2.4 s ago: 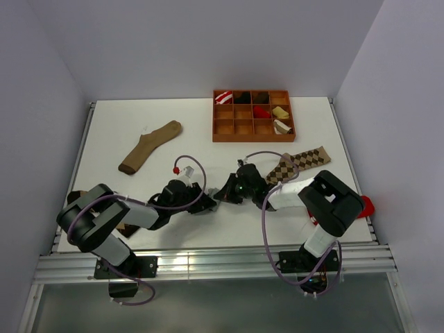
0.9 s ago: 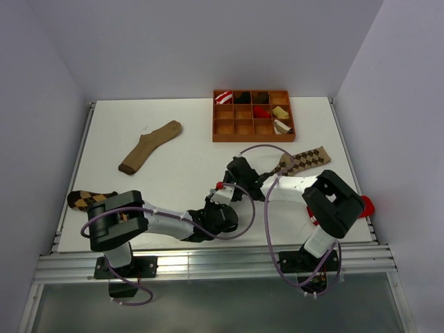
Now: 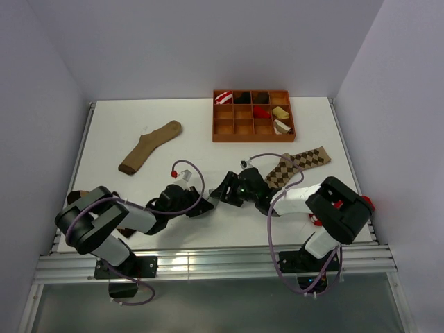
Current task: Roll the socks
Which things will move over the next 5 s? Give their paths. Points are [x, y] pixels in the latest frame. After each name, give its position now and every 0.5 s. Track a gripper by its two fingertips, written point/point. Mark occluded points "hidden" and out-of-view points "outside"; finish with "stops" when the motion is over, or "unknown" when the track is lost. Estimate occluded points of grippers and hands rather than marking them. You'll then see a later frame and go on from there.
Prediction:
grey sock: [212, 199] [212, 199] [212, 199] hidden hidden [212, 199] [212, 199] [210, 199] [210, 198] [219, 186] [241, 130]
robot's left gripper: [212, 206]/[213, 206] [212, 207]/[213, 207] [207, 201]/[217, 202] [210, 201]/[218, 203] [212, 202]/[214, 202] [210, 203]/[211, 203] [207, 203]/[209, 203] [207, 205]/[208, 204] [208, 204]/[209, 204] [191, 190]/[207, 184] [152, 159]/[173, 149]
robot's right gripper: [211, 194]/[221, 198] [215, 199]/[215, 199] [215, 197]/[215, 197] [216, 197]/[216, 197] [216, 196]/[216, 196] [210, 191]/[221, 195] [209, 194]/[220, 198] [203, 197]/[214, 200] [206, 197]/[207, 197] [215, 182]/[217, 182] [240, 122]/[243, 122]

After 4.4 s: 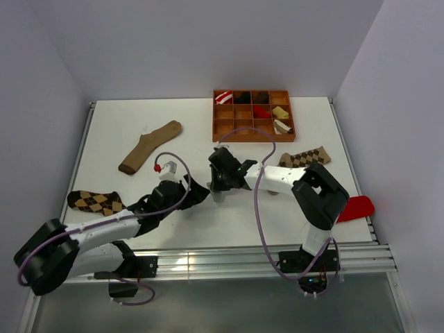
grey sock: [216, 194] [238, 134] [262, 111] [263, 125] [262, 128] hidden [262, 128] stops
tan argyle sock: [296, 167] [296, 167] [296, 167] [296, 167] [296, 167] [296, 167] [296, 167] [292, 168] [286, 171] [270, 174] [242, 177]
robot's left gripper: [193, 196]/[208, 190] [158, 161]/[178, 151] [131, 154]/[154, 145] [124, 159]/[148, 151] [123, 159]/[147, 151] [123, 159]/[147, 151] [122, 160]/[146, 152] [118, 161]/[142, 152] stops
robot's right gripper: [213, 188]/[215, 188] [236, 130]/[239, 130] [260, 106]/[262, 105] [260, 124]/[262, 123] [258, 131]/[261, 129] [255, 131]/[266, 124] [260, 118]/[275, 113] [275, 160]/[286, 163] [261, 182]/[268, 183] [215, 193]/[222, 193] [187, 193]/[199, 187]

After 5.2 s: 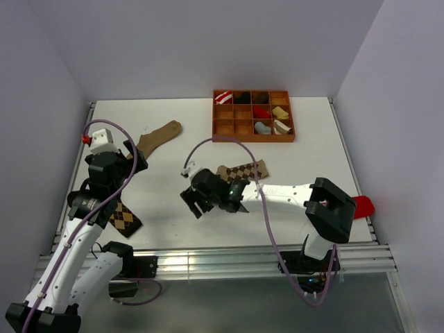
tan argyle sock: [232, 178] [231, 178] [231, 178] [229, 180] stops
robot's left gripper: [117, 162]/[141, 152] [117, 162]/[141, 153] [117, 162]/[141, 153] [117, 162]/[141, 153] [130, 165]/[152, 156] [155, 189]/[170, 179] [169, 196]/[181, 188] [178, 199]/[187, 193] [187, 199]/[194, 194] [193, 197]/[198, 193] [198, 195]/[198, 195]
robot's right gripper: [192, 208]/[205, 196] [197, 211]/[205, 199] [196, 209]/[204, 199] [200, 202]/[200, 201] [194, 201]/[194, 201] [193, 201]/[193, 201] [197, 200]/[197, 200] [200, 202]/[200, 202] [200, 202]/[200, 202] stops

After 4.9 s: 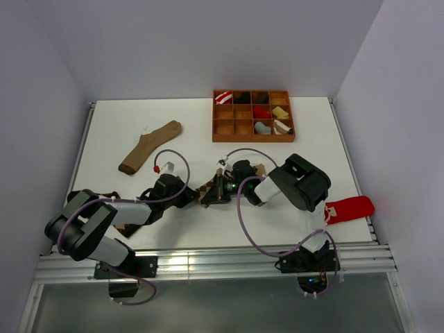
robot's left gripper: [198, 195]/[198, 195] [193, 197]/[193, 197] [192, 198]/[192, 198] [192, 198]/[192, 198] [193, 198]/[193, 198] [181, 190]/[194, 181] [182, 199]/[192, 190] [189, 198]/[197, 191] [196, 195]/[196, 195] stops
robot's right gripper: [202, 201]/[202, 201] [199, 196]/[206, 191] [197, 211]/[204, 202] [194, 208]/[200, 201] [195, 205]/[195, 205] [198, 203]/[198, 203] [202, 201]/[202, 201] [201, 203]/[201, 203] [202, 203]/[203, 203] [200, 198]/[208, 193] [201, 207]/[209, 200]

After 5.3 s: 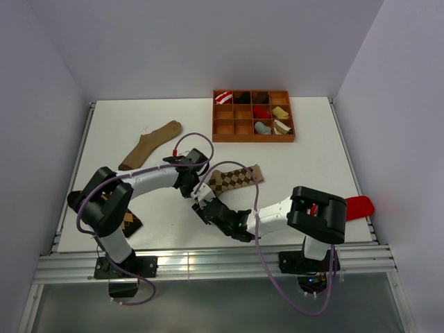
robot's left gripper: [197, 196]/[197, 196] [197, 196]/[197, 196] [194, 195]/[198, 193] [178, 187]/[192, 176] [187, 198]/[199, 189] [191, 198]/[201, 191] [199, 193]/[199, 193] stops
robot's right gripper: [199, 207]/[207, 200] [198, 208]/[203, 202] [201, 204]/[201, 204] [202, 202]/[202, 202] [204, 201]/[204, 201] [205, 200]/[205, 200] [205, 200]/[205, 200] [202, 198]/[210, 194] [202, 206]/[210, 199] [198, 207]/[206, 200] [202, 202]/[202, 202]

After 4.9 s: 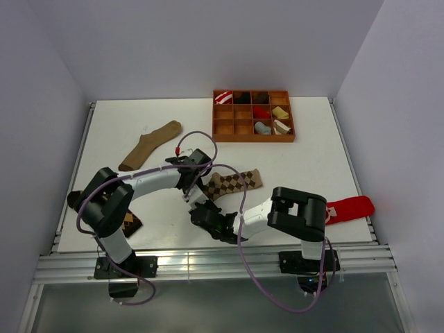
tan argyle sock: [230, 185] [223, 186] [220, 187] [222, 189] [224, 189] [226, 189] [227, 189] [228, 189] [230, 189] [222, 191] [219, 192]
robot's left gripper: [197, 194]/[197, 194] [183, 199]/[192, 194] [177, 198]/[189, 186] [185, 200]/[194, 190] [192, 199]/[196, 195] [198, 194]/[198, 194] [199, 194]/[199, 194] [200, 194]/[200, 194] [199, 194]/[199, 194] [190, 197]/[190, 197] [183, 200]/[193, 194]
robot's right gripper: [202, 202]/[202, 202] [196, 204]/[196, 204] [199, 201]/[199, 201] [202, 204]/[202, 204] [202, 206]/[202, 206] [205, 202]/[209, 202] [203, 206]/[212, 201] [198, 208]/[207, 200] [204, 202]/[204, 202] [197, 204]/[197, 204] [197, 205]/[197, 205]

